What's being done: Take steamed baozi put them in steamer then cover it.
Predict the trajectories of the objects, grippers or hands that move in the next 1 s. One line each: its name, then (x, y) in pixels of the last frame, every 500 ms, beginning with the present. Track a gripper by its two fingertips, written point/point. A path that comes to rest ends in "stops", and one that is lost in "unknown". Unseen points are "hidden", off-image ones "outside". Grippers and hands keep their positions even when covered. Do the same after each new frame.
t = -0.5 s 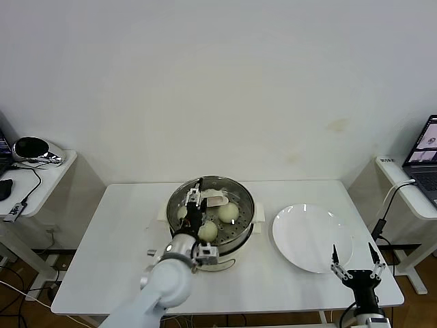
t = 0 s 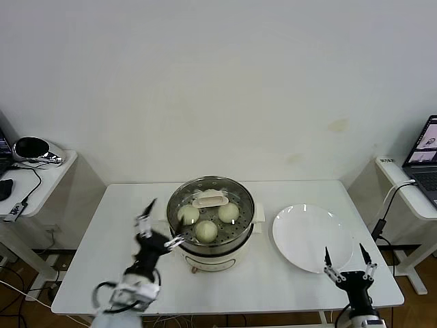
robot's left gripper: (157, 201)/(185, 217) (118, 261)/(150, 263) (115, 288)/(146, 287)
robot's right gripper: (363, 246)/(331, 249) (331, 262)/(302, 267) (313, 275)/(284, 282)

